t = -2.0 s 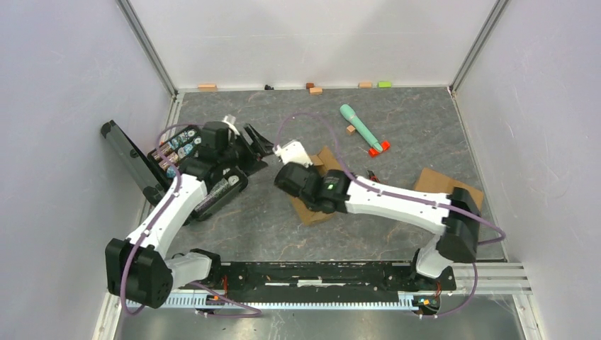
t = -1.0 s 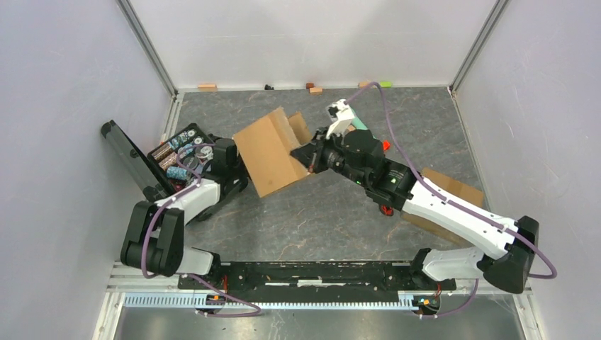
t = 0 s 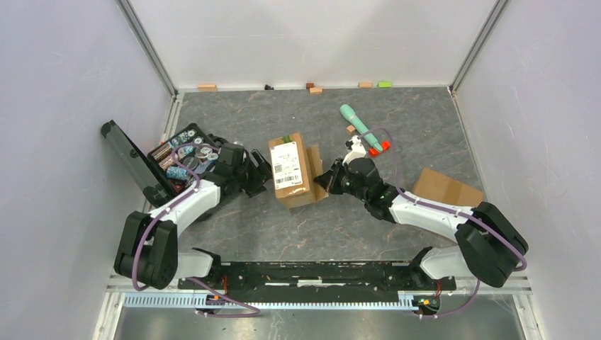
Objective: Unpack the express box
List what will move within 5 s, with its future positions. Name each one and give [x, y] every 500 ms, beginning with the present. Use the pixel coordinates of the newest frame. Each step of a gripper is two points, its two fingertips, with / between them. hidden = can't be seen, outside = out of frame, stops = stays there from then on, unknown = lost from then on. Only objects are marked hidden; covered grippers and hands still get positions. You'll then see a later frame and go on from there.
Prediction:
open cardboard box with shipping label: [296, 170] [305, 122] [308, 106] [303, 113] [297, 113] stops
taped cardboard box: [443, 205] [443, 205] [443, 205] [443, 205] [443, 205] [442, 204] [440, 202] [402, 199] [370, 206] [352, 209] [355, 201]
red utility knife: hidden [380, 193] [380, 193] [380, 193] [380, 193] [380, 193] [380, 193] [358, 194] [320, 196] [300, 196] [300, 196]
robot's left gripper: [267, 187]/[280, 174] [258, 169]/[275, 157] [256, 171]/[274, 161] [261, 175]/[278, 165] [269, 178]/[286, 169] [286, 190]/[304, 186] [292, 195]/[311, 194] [291, 197]/[309, 196] [294, 203]/[311, 203] [313, 197]/[329, 193] [325, 180]/[339, 176]
robot's right gripper: [316, 179]/[316, 179] [321, 110]/[321, 110] [306, 99]/[306, 99] [300, 105]/[303, 102] [285, 118]/[303, 103] [420, 141]/[450, 149] [457, 193]/[480, 213] [380, 188]/[401, 200] [373, 171]/[398, 179] [364, 183]/[387, 185] [367, 172]/[380, 173]

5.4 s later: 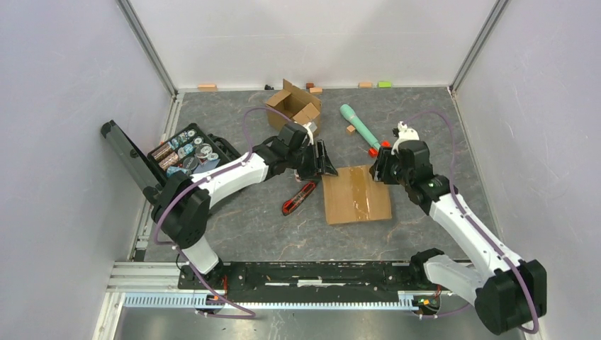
taped cardboard box: [357, 194] [353, 198] [353, 205] [356, 203] [360, 201] [358, 209] [355, 216] [347, 218] [342, 209] [348, 184] [351, 183]
robot's left gripper: [325, 177]/[338, 174] [326, 172]/[337, 170] [323, 183]/[332, 184] [326, 174]/[335, 176] [329, 183]/[337, 185] [340, 170]/[348, 172] [306, 207]/[322, 210] [316, 228]/[331, 230] [319, 192]/[337, 190] [317, 171]/[332, 172] [317, 200]/[329, 200]
robot's right gripper: [370, 170]/[383, 170] [367, 174]/[383, 175] [365, 182]/[382, 181] [361, 163]/[383, 162] [358, 170]/[381, 169] [346, 181]/[367, 180] [365, 195]/[390, 195] [351, 221]/[372, 221] [339, 226]/[364, 224] [354, 192]/[380, 191] [366, 167]/[391, 167]

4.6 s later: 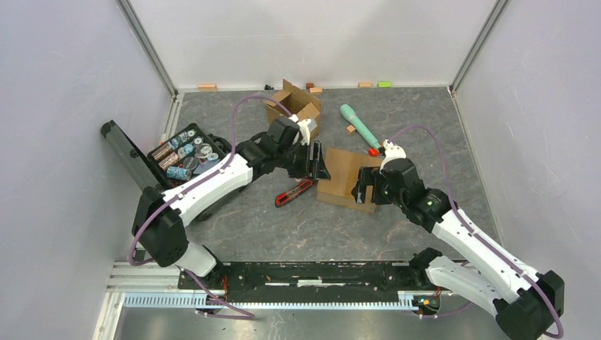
taped cardboard box: [349, 180] [351, 183] [355, 189] [349, 190] [339, 189] [335, 191] [332, 194] [337, 200] [349, 207] stops
robot's left gripper: [316, 177]/[330, 178] [319, 203]/[332, 202] [323, 195]/[338, 190] [324, 191]/[332, 189] [313, 196]/[316, 195] [310, 211]/[312, 211] [306, 188]/[310, 188] [302, 161]/[313, 159] [312, 187]/[321, 186] [275, 182]/[293, 180] [283, 190]/[301, 193]
robot's right gripper: [353, 191]/[379, 190] [361, 162]/[385, 161] [359, 179]/[382, 176] [362, 190]/[382, 190] [352, 182]/[362, 180] [318, 197]/[326, 193] [329, 198]/[338, 195] [337, 202]/[346, 199] [350, 202]/[362, 198] [343, 190]/[358, 184] [340, 181]/[360, 171]

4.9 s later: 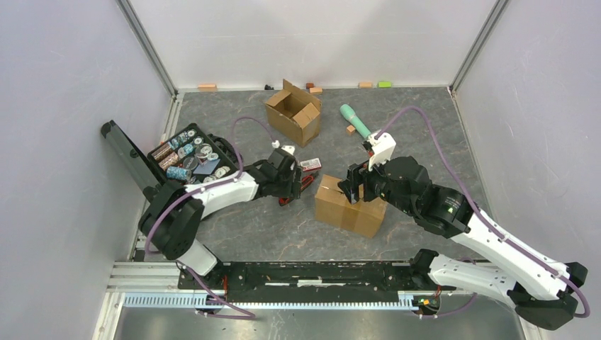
red utility knife: [298, 189] [296, 188] [293, 185] [297, 175] [299, 173] [309, 182] [321, 203] [331, 228] [336, 242] [337, 243] [333, 231]
small red and white packet: [311, 165] [306, 160] [298, 151] stops
robot's left gripper: [280, 191]/[299, 193] [296, 188]/[300, 189] [292, 182]/[297, 183] [297, 174]/[302, 175] [302, 172]/[307, 173] [296, 170]/[308, 173] [306, 168]/[309, 183] [317, 206]/[316, 219] [319, 221]/[319, 229] stops
robot's right gripper: [340, 181]/[360, 171] [342, 179]/[362, 168] [334, 176]/[354, 166] [308, 162]/[326, 158] [303, 162]/[314, 161] [303, 163]/[304, 162] [322, 203]/[322, 201] [323, 226]/[323, 225] [322, 231]/[322, 230] [324, 232]/[324, 231] [323, 227]/[324, 226]

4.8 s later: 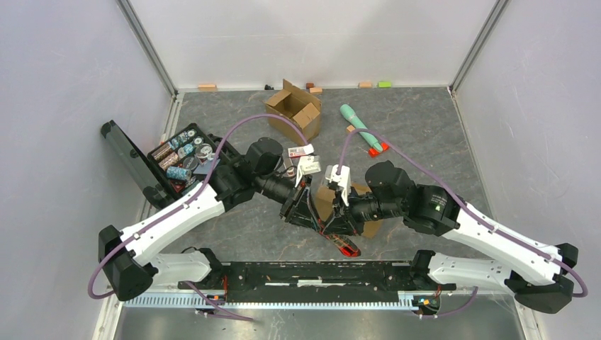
taped cardboard box: [350, 207] [350, 207] [350, 207] [350, 207] [350, 207] [350, 207] [350, 207] [350, 207] [348, 206] [324, 208] [314, 210]
red utility knife: [338, 239] [321, 212] [315, 167] [310, 141] [310, 130] [325, 128] [348, 123] hidden hidden [367, 204] [356, 200]
robot's left gripper: [321, 224]/[321, 229] [321, 213]/[322, 215] [301, 146]/[302, 146] [291, 122]/[291, 121] [296, 125]/[296, 123] [289, 142]/[292, 135] [298, 181]/[311, 178] [307, 202]/[323, 204] [308, 192]/[324, 193] [284, 178]/[299, 175] [295, 178]/[309, 176]
robot's right gripper: [323, 228]/[324, 227] [322, 221]/[324, 215] [326, 159]/[348, 146] [313, 145]/[328, 145] [313, 134]/[319, 136] [330, 128]/[334, 127] [379, 131]/[384, 129] [391, 178]/[396, 176] [394, 201]/[399, 198] [364, 204]/[368, 202] [373, 198]/[378, 196]

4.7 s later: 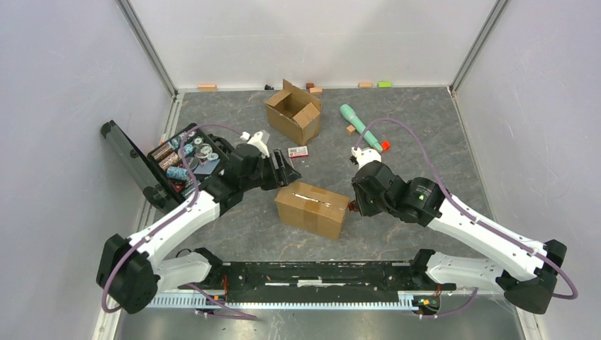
red utility knife: [367, 204] [345, 197] [324, 190] [304, 185] hidden hidden hidden hidden hidden hidden hidden
robot's left gripper: [286, 178]/[300, 175] [302, 168]/[316, 166] [269, 173]/[284, 171] [274, 194]/[287, 192] [273, 196]/[285, 193] [273, 196]/[284, 193] [273, 196]/[284, 194] [273, 196]/[284, 194] [273, 196]/[284, 194] [273, 196]/[284, 193] [276, 192]/[286, 190]
robot's right gripper: [358, 204]/[363, 202] [377, 179]/[383, 177] [329, 165]/[333, 161] [305, 184]/[308, 179] [301, 188]/[303, 183] stops

